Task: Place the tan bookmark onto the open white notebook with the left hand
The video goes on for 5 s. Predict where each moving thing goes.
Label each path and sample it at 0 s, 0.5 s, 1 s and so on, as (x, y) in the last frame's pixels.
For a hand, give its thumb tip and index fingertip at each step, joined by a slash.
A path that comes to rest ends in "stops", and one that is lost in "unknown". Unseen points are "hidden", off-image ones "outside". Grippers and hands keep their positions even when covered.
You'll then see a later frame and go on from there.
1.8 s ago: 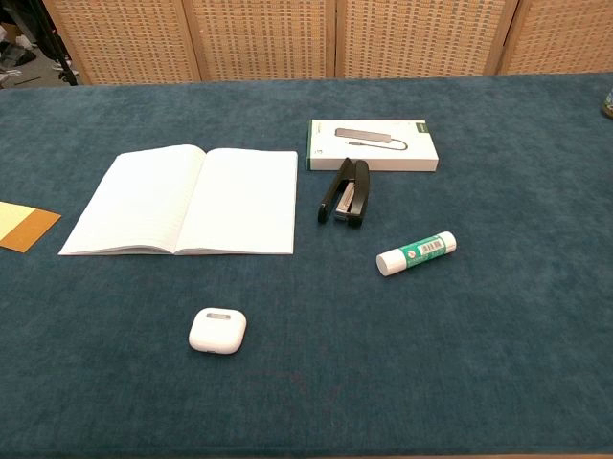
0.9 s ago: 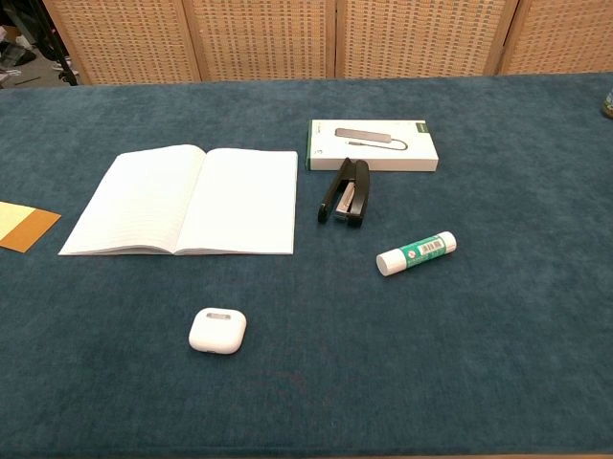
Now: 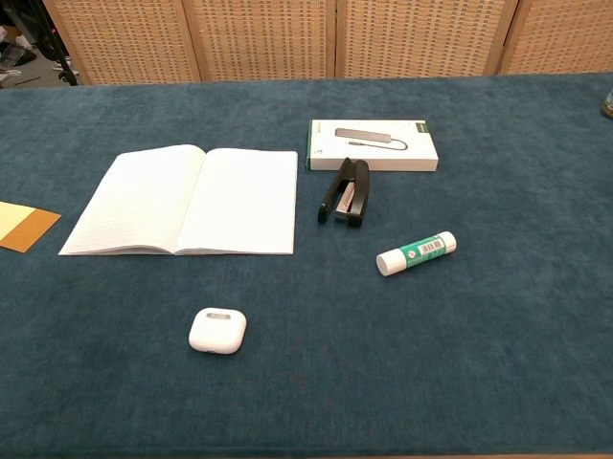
tan bookmark: (2, 222) (2, 222) (2, 222) (2, 222) (2, 222) (2, 222) (2, 222) (2, 222) (3, 221) (4, 216) (4, 189)

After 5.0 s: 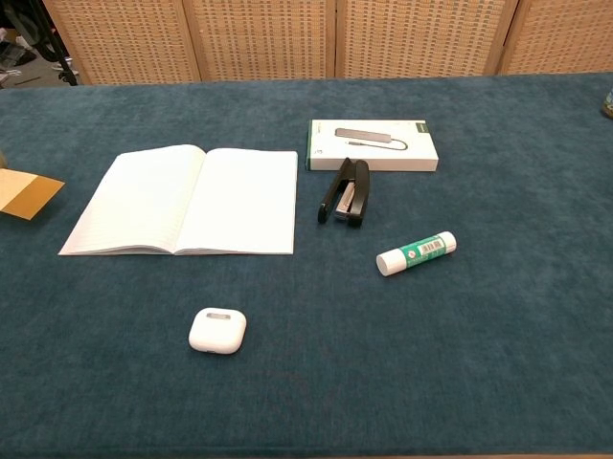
tan bookmark: (4, 189) (23, 137) (79, 120) (133, 127) (172, 144) (193, 159) (194, 182) (187, 198) (193, 207) stops
left robot hand: outside (0, 145)/(33, 115) (60, 132)/(96, 98) (114, 135)/(153, 102) (151, 145)/(193, 117) (170, 155)/(216, 130) (169, 175)/(218, 154) (152, 181)/(211, 149) (143, 173)/(207, 109) (131, 180)/(194, 120) (73, 202)/(152, 157)

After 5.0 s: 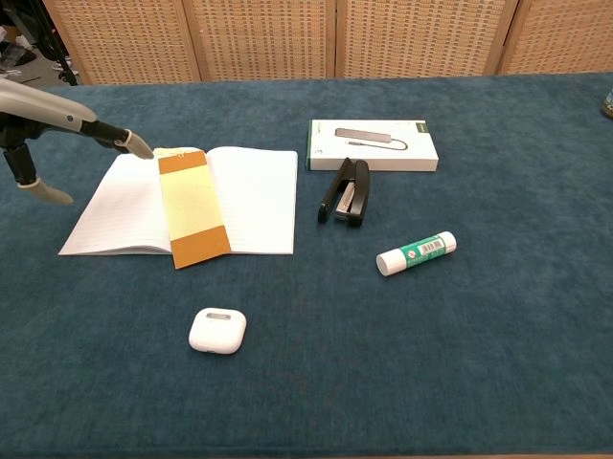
tan bookmark: (193, 207) (193, 207) (193, 207) (193, 208) (196, 206) (199, 201) (199, 201) (199, 201) (204, 199) (209, 197) (212, 196)
left robot hand: (73, 202)/(152, 157) (63, 213)/(142, 173) (87, 210)/(158, 169) (111, 212)/(175, 169) (130, 212)/(191, 170) (146, 201)/(204, 158) (153, 194)/(213, 150) (129, 204)/(192, 164) (138, 205)/(199, 167) (147, 205)/(207, 169) (154, 205)/(215, 167)

